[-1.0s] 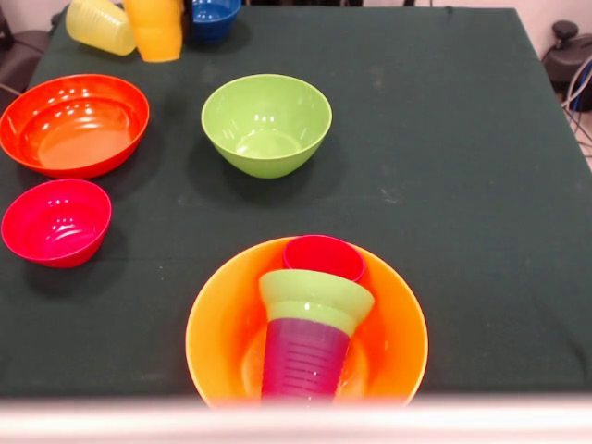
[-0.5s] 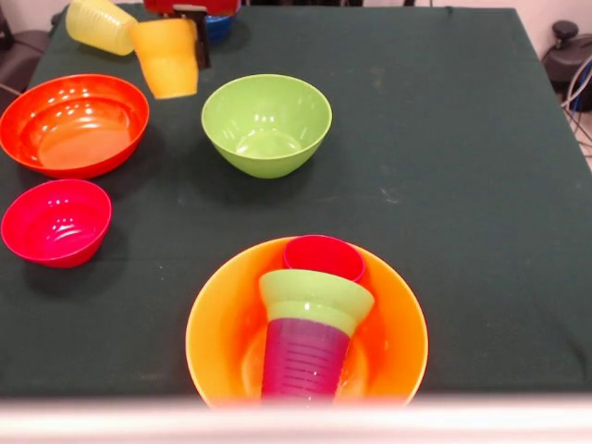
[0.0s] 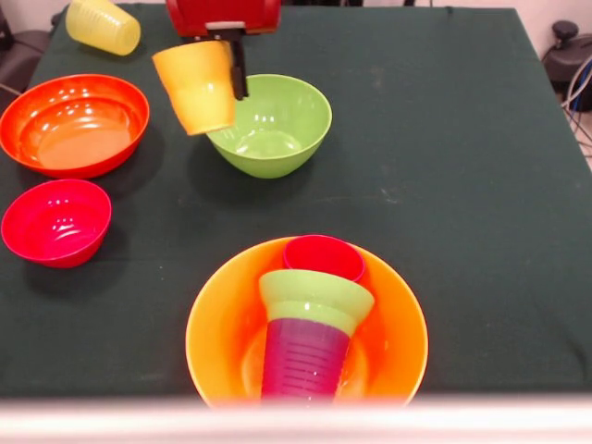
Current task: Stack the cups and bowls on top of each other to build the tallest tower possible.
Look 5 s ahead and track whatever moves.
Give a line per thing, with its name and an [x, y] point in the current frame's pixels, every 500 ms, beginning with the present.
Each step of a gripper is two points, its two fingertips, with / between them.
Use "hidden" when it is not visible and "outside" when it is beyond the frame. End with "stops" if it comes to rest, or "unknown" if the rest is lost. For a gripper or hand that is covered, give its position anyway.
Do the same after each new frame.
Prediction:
orange-yellow cup: [198, 87] [238, 87] [265, 78] [259, 120] [271, 120] [265, 121] [268, 121] [270, 120] [267, 118] [256, 103] [247, 89]
green bowl: [266, 125] [266, 125] [266, 125] [265, 122] [265, 122] [265, 122] [265, 122] [265, 122] [263, 122] [253, 106] [249, 87]
gripper: [243, 98]/[243, 98] [283, 95]/[283, 95] [307, 77]/[307, 77] [328, 53]/[292, 58] [313, 47]/[279, 51] [287, 54]/[252, 57] [252, 63]/[218, 64] [224, 97]/[190, 98] [224, 114]/[192, 116] [215, 110]/[193, 111] [207, 104]/[198, 104]

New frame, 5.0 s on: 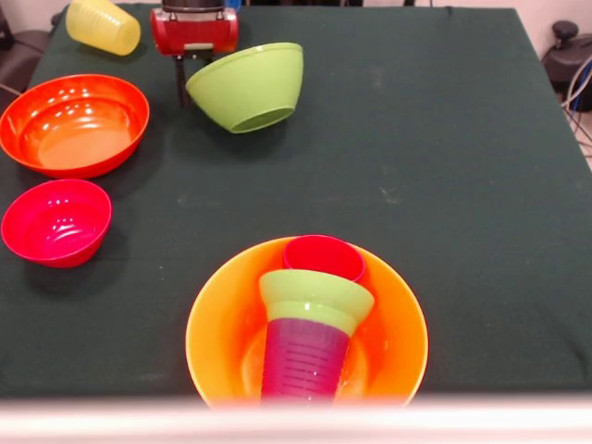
orange-yellow cup: [247, 89] [249, 86] [245, 74] [243, 72] [244, 94] [240, 91] [235, 90] [220, 88] [183, 91] [135, 99] [89, 99]
green bowl: [249, 87] [250, 86] [248, 81] [245, 83] [241, 96] [238, 93] [234, 94] [217, 91] [179, 92] [130, 100] [85, 101]
gripper: [206, 105]/[197, 106] [207, 99]/[199, 100] [207, 62]/[203, 62] [200, 43]/[200, 43] [200, 55]/[200, 55] [191, 49]/[191, 49] [185, 57]/[185, 57] [172, 64]/[172, 64] [131, 66]/[131, 66] [79, 81]/[79, 81] [25, 86]/[25, 86]

